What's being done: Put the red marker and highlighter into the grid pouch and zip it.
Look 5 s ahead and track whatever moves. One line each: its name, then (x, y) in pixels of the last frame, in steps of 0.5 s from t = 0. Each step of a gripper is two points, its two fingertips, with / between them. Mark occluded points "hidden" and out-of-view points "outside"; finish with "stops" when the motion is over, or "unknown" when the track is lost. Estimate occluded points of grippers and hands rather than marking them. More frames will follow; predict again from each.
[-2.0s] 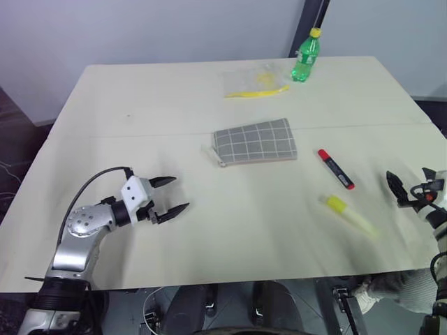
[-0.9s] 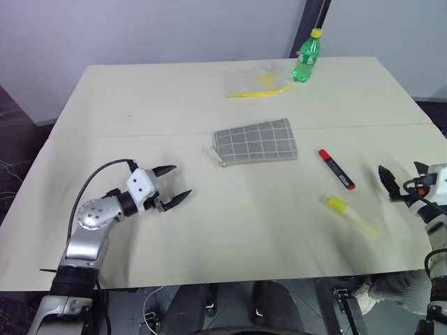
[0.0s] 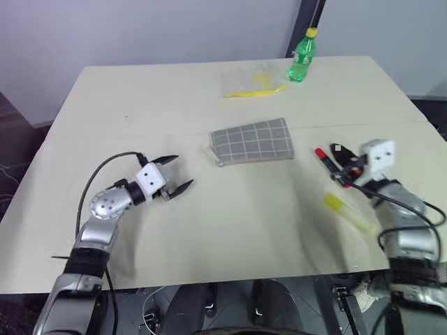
gray grid pouch: (256, 142) (256, 142) (254, 144) (253, 145) (251, 151) (248, 165) (247, 167) (244, 155) (245, 140) (253, 128) (262, 135)
left gripper: (179, 156)/(193, 179) (195, 143)/(204, 168) (215, 135)/(223, 159) (226, 141)/(230, 153) (225, 148)/(226, 154) (215, 160)/(214, 165) (214, 162)/(213, 166) (214, 150)/(212, 156) (204, 134)/(209, 147) (189, 121)/(206, 145) (186, 120)/(207, 147)
right gripper: (331, 144)/(339, 145) (270, 140)/(289, 131) (266, 152)/(286, 139) (266, 153)/(287, 140) (265, 164)/(283, 146) (261, 188)/(274, 159) (249, 181)/(256, 152) (245, 164)/(245, 153) (246, 145)/(248, 140) (255, 131)/(257, 129) (257, 136)/(262, 135)

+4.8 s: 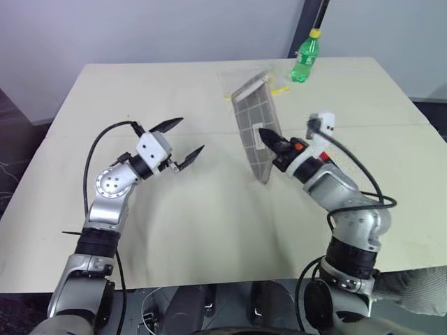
gray grid pouch: (257, 126) (268, 149) (281, 167) (288, 180) (278, 182) (270, 182) (270, 183) (263, 173) (251, 167) (245, 166) (239, 165)
left gripper: (184, 118)/(205, 145) (190, 123)/(210, 150) (197, 130)/(215, 158) (204, 138)/(221, 165) (213, 149)/(226, 179) (221, 163)/(230, 196) (227, 175)/(232, 209) (230, 174)/(235, 208) (239, 171)/(244, 199) (246, 177)/(248, 190) (239, 180)/(240, 185)
right gripper: (258, 128)/(263, 128) (255, 147)/(260, 146) (266, 172)/(271, 170) (281, 199)/(290, 190) (291, 207)/(302, 187) (294, 206)/(303, 182) (284, 207)/(286, 181) (271, 195)/(270, 182) (257, 185)/(256, 180) (250, 184)/(249, 179) (265, 187)/(270, 171)

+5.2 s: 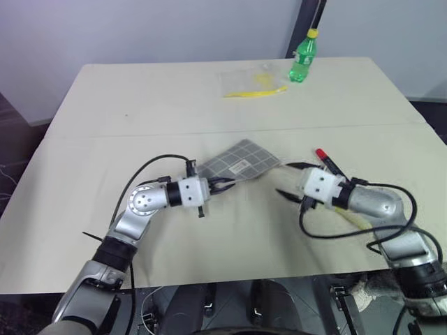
gray grid pouch: (235, 165) (231, 170) (237, 170) (244, 170) (251, 170) (247, 169) (244, 168) (244, 168) (244, 168) (244, 166) (241, 161)
yellow highlighter: (351, 216) (351, 216) hidden hidden hidden hidden (351, 216) (317, 200) (279, 187) (288, 190) (282, 187)
left gripper: (235, 179)/(235, 184) (229, 186)/(230, 190) (234, 186)/(235, 190) (240, 185)/(241, 189) (246, 185)/(247, 189) (242, 184)/(243, 188) (240, 183)/(240, 187) stops
right gripper: (275, 188)/(285, 165) (276, 175)/(289, 159) (266, 182)/(272, 173) (253, 190)/(258, 184) (246, 200)/(249, 195) (299, 210)/(313, 198) (351, 230)/(374, 213) (327, 219)/(339, 212) (288, 204)/(299, 196) (298, 207)/(309, 198) (292, 202)/(301, 192)

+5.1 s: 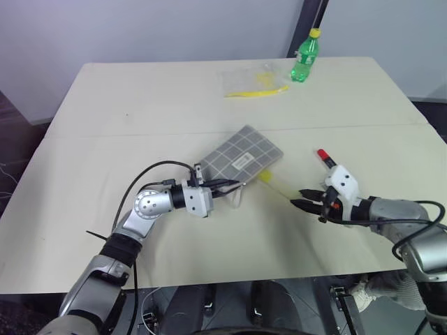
gray grid pouch: (240, 159) (247, 171) (251, 177) (249, 180) (248, 171) (249, 170) (248, 170) (253, 175) (259, 182) (258, 180) (258, 174)
red and black marker: (336, 169) (336, 169) (336, 169) (336, 169) (336, 169) (328, 175) (318, 182) hidden hidden hidden hidden
yellow highlighter: (280, 186) (274, 185) (251, 186) hidden hidden hidden hidden hidden hidden hidden hidden
left gripper: (240, 181)/(240, 186) (241, 186)/(241, 191) (244, 185)/(244, 190) (242, 189)/(241, 194) (238, 183)/(238, 188) (240, 184)/(239, 189) (240, 185)/(239, 189) (246, 186)/(245, 191) (252, 187)/(251, 192) (250, 190)/(249, 195) (251, 186)/(251, 191)
right gripper: (290, 201)/(299, 191) (287, 198)/(294, 186) (267, 195)/(270, 178) (252, 201)/(260, 181) (301, 190)/(319, 163) (323, 179)/(339, 167) (325, 193)/(330, 186) (293, 196)/(298, 185) (264, 193)/(267, 180) (269, 198)/(279, 170) (262, 194)/(278, 174)

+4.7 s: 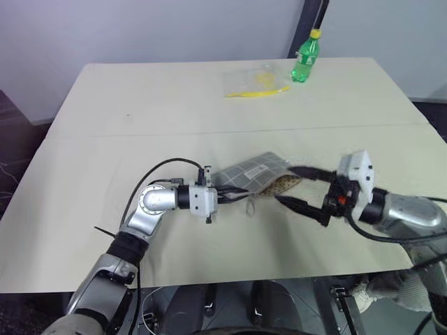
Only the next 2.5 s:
gray grid pouch: (256, 177) (259, 172) (261, 168) (262, 167) (254, 167) (252, 168)
left gripper: (249, 191)/(249, 195) (253, 183)/(253, 188) (254, 176)/(254, 182) (242, 173)/(241, 182) (206, 160)/(211, 176) (161, 157)/(172, 170)
right gripper: (275, 196)/(287, 168) (253, 193)/(271, 177) (250, 187)/(267, 181) (295, 180)/(303, 176) (322, 190)/(340, 178) (332, 207)/(350, 186)

